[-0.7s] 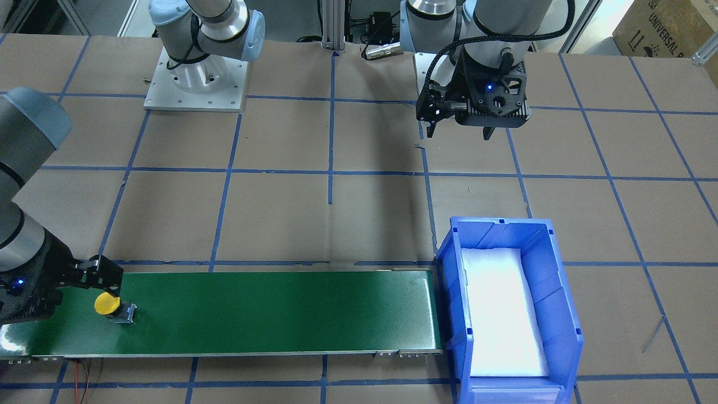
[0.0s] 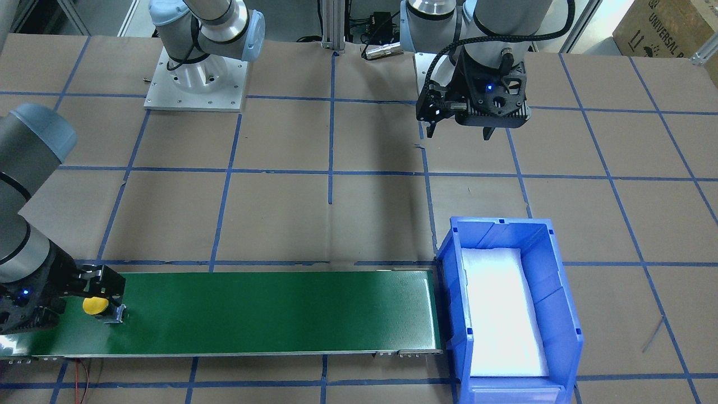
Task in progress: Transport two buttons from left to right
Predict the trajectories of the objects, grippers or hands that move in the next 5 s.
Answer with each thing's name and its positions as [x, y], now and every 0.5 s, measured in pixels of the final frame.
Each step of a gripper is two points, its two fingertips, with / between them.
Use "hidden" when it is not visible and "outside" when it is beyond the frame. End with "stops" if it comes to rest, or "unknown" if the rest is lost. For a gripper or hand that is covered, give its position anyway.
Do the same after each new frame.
yellow push button: [104, 310] [75, 310] [45, 311] [16, 312] hidden hidden hidden hidden hidden hidden hidden
robot's right gripper: [120, 301]/[67, 308] [115, 305]/[77, 310] [93, 310]/[69, 313] outside outside outside outside outside outside outside [44, 157]/outside

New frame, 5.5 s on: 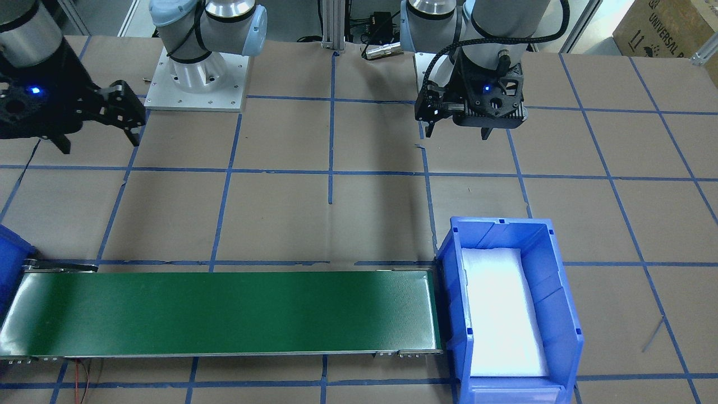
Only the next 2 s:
robot's right gripper: [147, 140]/[84, 147] [183, 131]/[127, 137] [170, 142]/[110, 146] [177, 144]/[116, 148] [178, 145]/[117, 148]

